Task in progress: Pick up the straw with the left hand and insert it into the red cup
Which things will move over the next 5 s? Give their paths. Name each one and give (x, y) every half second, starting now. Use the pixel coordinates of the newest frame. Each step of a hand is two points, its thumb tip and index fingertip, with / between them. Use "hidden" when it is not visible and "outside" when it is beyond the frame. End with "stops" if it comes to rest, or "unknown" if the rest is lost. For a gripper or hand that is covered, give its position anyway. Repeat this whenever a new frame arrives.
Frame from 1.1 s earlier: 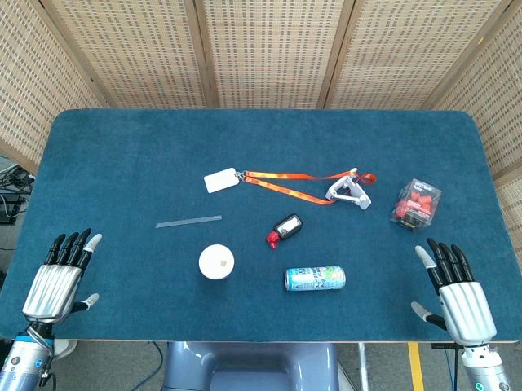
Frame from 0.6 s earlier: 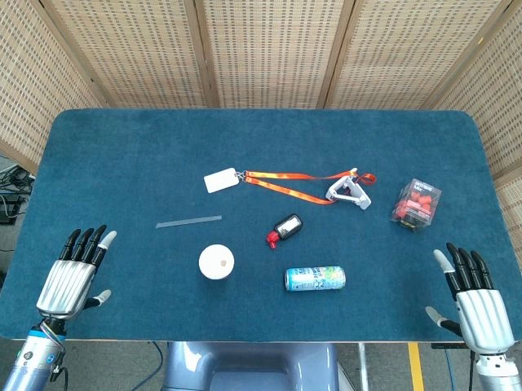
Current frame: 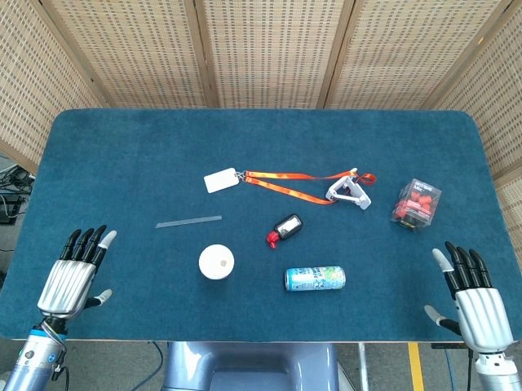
clear plastic straw: (188, 222) (188, 222) (188, 222) (188, 222) (188, 222) (188, 222) (188, 222) (188, 222) (185, 225) (185, 209) (197, 195)
left hand: (111, 291)/(116, 232) (118, 266)/(120, 216) (141, 235)/(147, 206) (163, 225)/(166, 207) (176, 223)/(178, 212) (186, 221)/(187, 212) (192, 221)/(192, 214) (196, 223)/(197, 217) (193, 226)/(193, 220) (191, 211)/(193, 205) (204, 196)/(206, 191)
right hand: (425, 306)/(433, 250) (419, 307)/(427, 251) (421, 305)/(429, 249) (423, 304)/(433, 247) (424, 303)/(436, 246) (426, 301)/(438, 244) (427, 300)/(442, 242) (429, 299)/(445, 241) (427, 301)/(441, 243) (425, 301)/(440, 244) (423, 303)/(436, 245)

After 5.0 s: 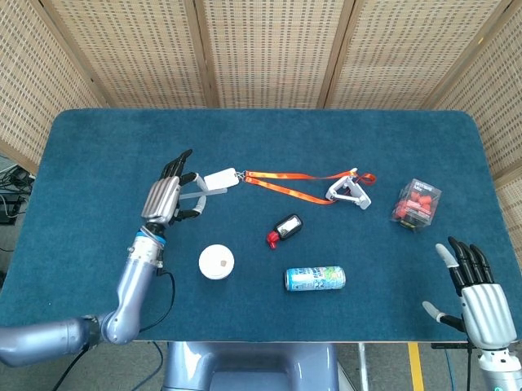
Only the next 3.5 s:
clear plastic straw: (197, 195) (214, 211) (223, 259) (214, 255) (216, 251) (221, 252) (223, 255) (224, 260)
left hand: (204, 196)/(206, 191) (216, 216)/(219, 211) (223, 262)/(228, 256) (214, 257)/(218, 252) (216, 253)/(220, 247) (221, 253)/(225, 248) (222, 255)/(226, 250) (222, 263)/(225, 231)

